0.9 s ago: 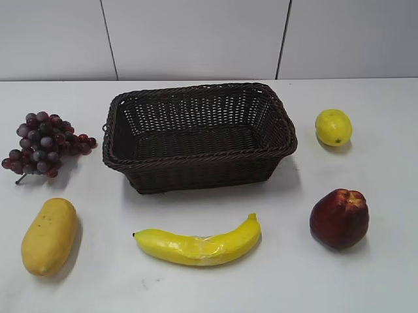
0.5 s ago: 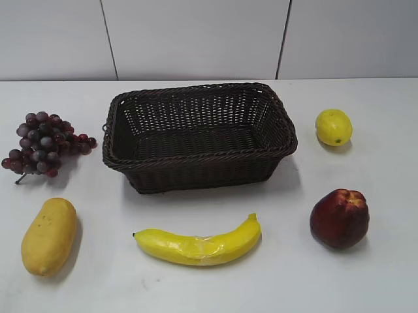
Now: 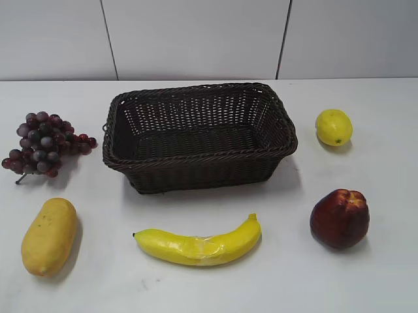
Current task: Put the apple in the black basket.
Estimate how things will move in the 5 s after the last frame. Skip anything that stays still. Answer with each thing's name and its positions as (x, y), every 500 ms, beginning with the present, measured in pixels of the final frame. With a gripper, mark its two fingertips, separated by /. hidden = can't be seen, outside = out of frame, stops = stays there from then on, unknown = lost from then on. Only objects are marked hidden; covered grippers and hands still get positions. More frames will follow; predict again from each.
red apple: (339, 218) (339, 218) (339, 218) (339, 217) (338, 213) (337, 145) (270, 73) (229, 93) (221, 127) stops
robot's right gripper: outside outside (390, 194)/outside (345, 212)/(383, 200) (338, 230)/(371, 220) (338, 184)/(372, 175) (269, 65)/(303, 53) (217, 128)/(242, 114) (221, 146)/(243, 126) (218, 83)/(246, 62) (328, 17)/outside

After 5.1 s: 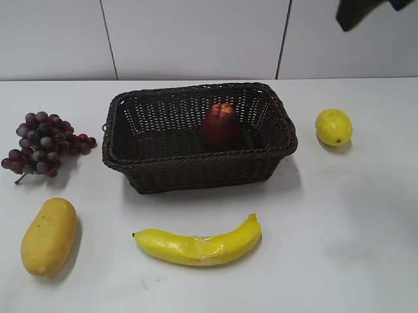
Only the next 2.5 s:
robot's right gripper: (351, 25)/(394, 7) outside outside stops

